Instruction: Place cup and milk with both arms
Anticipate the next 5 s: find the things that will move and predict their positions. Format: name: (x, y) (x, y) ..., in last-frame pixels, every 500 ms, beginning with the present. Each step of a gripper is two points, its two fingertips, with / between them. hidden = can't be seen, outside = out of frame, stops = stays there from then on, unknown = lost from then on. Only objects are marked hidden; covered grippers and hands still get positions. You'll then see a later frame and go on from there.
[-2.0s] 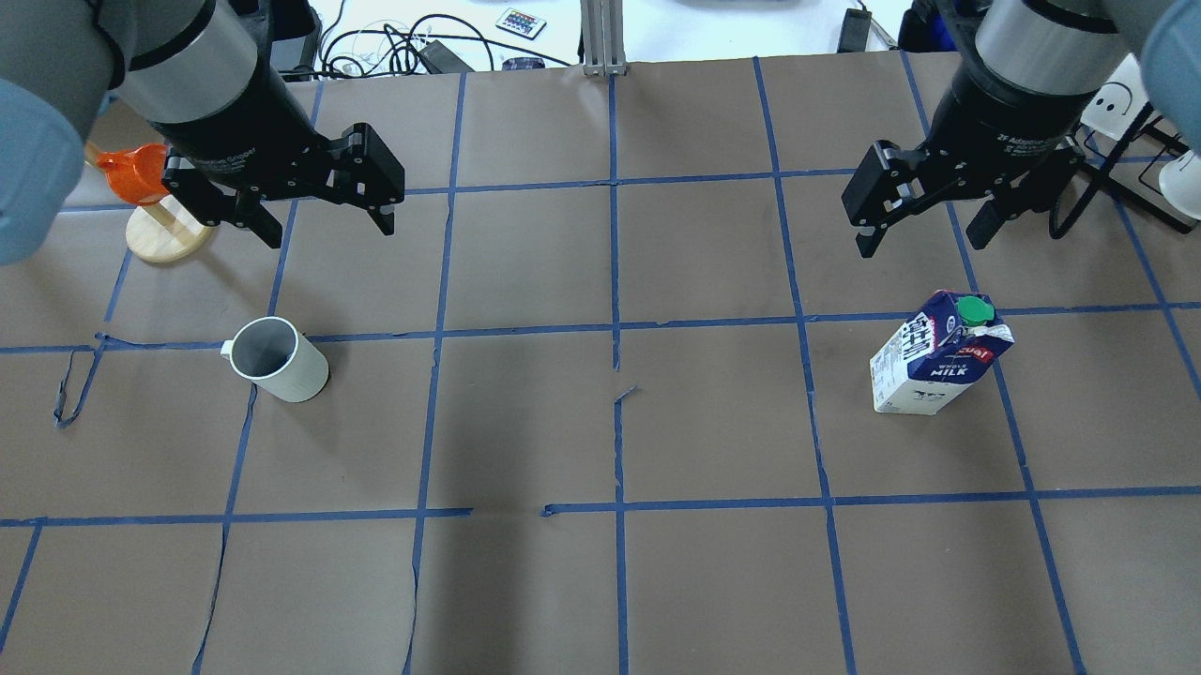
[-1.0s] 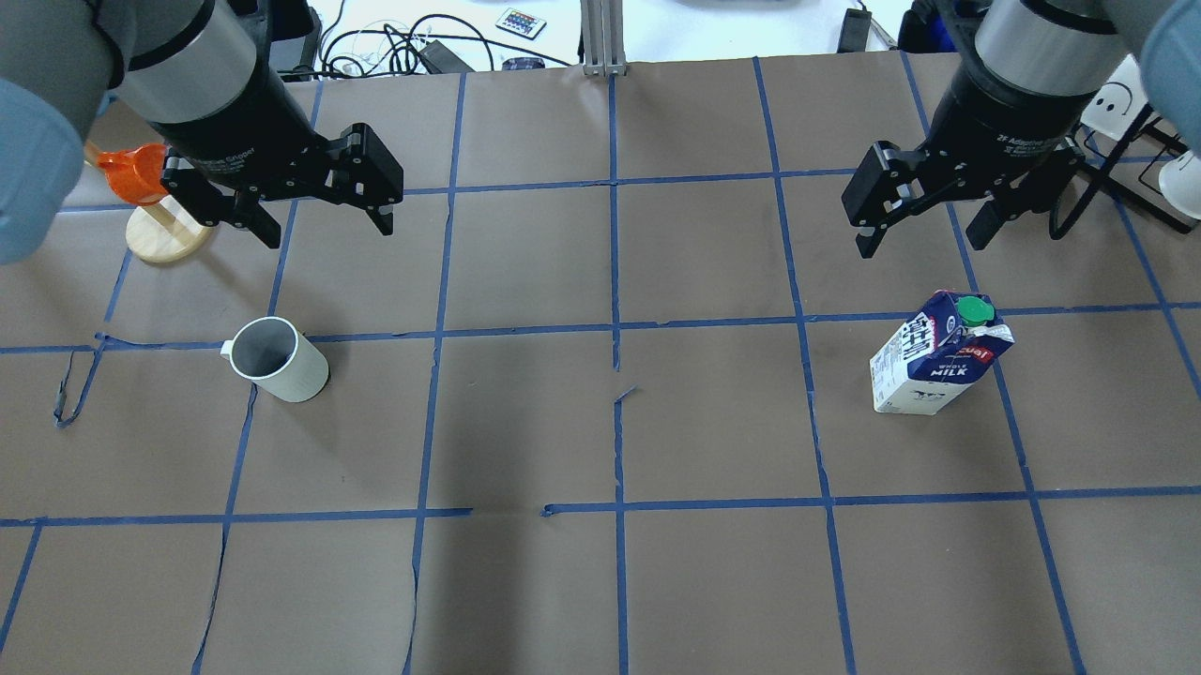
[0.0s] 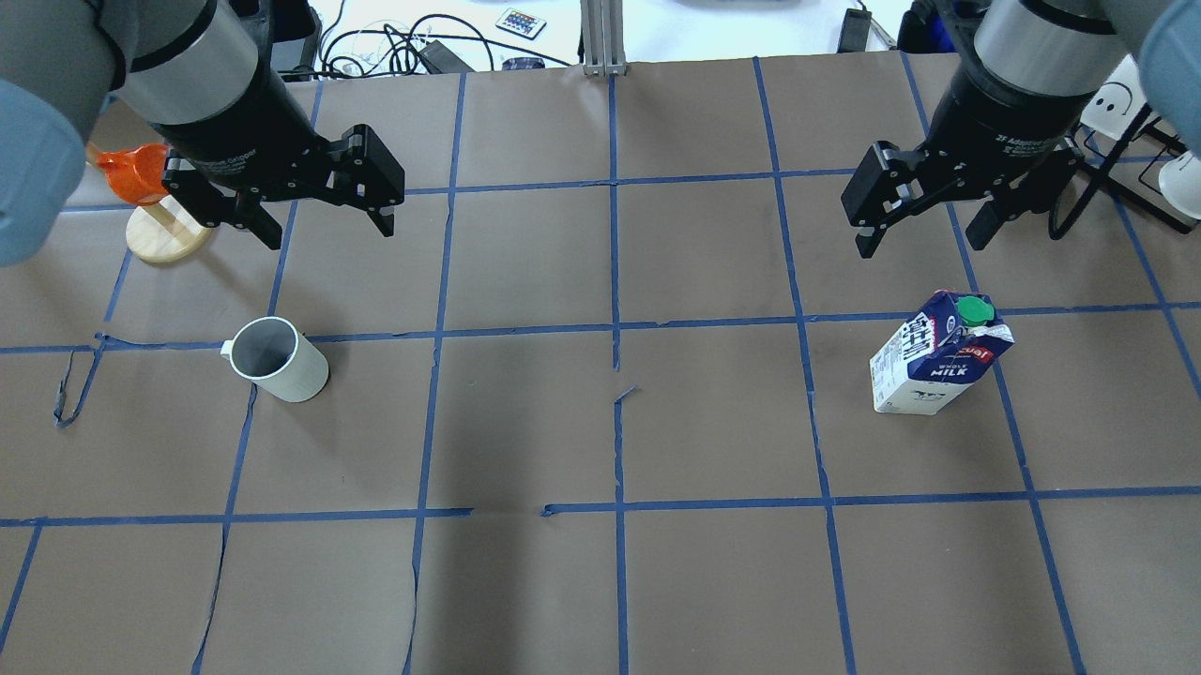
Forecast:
white mug: (278, 358) (278, 358) (278, 358) (278, 358) (278, 358) (278, 358) (278, 358) (278, 358) (279, 354) (294, 345) (395, 339)
robot's left gripper: (287, 240)/(389, 227) (287, 241)/(388, 227) (288, 245)/(389, 231) (285, 246)/(386, 233) (282, 247)/(383, 235) (277, 272)/(369, 276) (256, 330)/(327, 346) (265, 338)/(322, 361) (293, 352)/(308, 359) (310, 337)/(313, 338) (445, 324)/(448, 325)
robot's right gripper: (865, 248)/(967, 242) (866, 249)/(968, 242) (867, 244)/(968, 238) (897, 231)/(993, 230) (922, 239)/(1011, 232) (919, 278)/(1003, 270) (938, 307)/(1019, 300) (941, 312)/(1023, 307) (939, 309)/(1019, 307) (940, 310)/(1012, 310) (947, 311)/(996, 312)

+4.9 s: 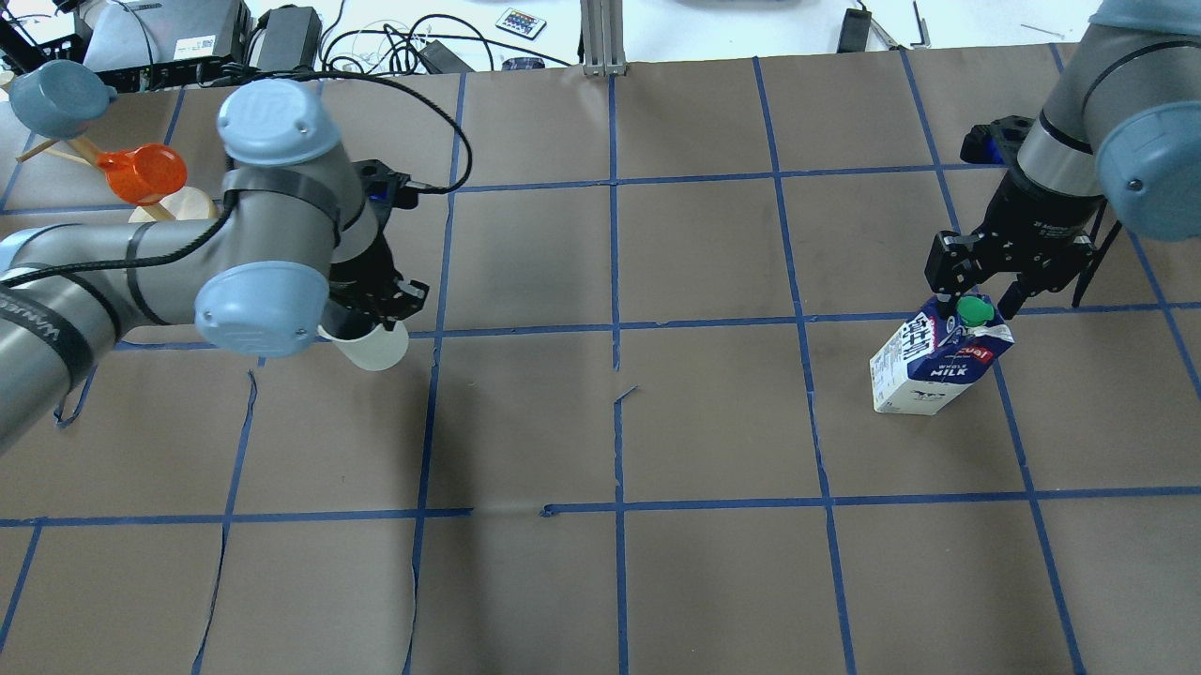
white mug: (366, 334) (468, 353) (595, 450) (632, 479) stops
milk carton with green cap: (936, 354) (940, 356) (944, 325) (914, 323) (869, 334) (808, 363) (751, 407) (723, 437) (716, 439) stops
robot's left gripper: (395, 322)/(398, 322) (568, 374)/(571, 374) (651, 451)/(655, 450) (630, 454)/(675, 450) (546, 348)/(629, 333) (453, 269)/(541, 257) (361, 262)/(455, 256) (314, 259)/(411, 252) (287, 253)/(384, 248) stops
robot's right gripper: (943, 310)/(1002, 311) (952, 311)/(992, 311) (960, 278)/(996, 280) (940, 270)/(975, 272) (883, 285)/(918, 287) (799, 321)/(835, 322) (733, 379)/(768, 377) (717, 397)/(752, 395) (707, 398)/(745, 397) (692, 369)/(774, 367) (788, 264)/(882, 256)

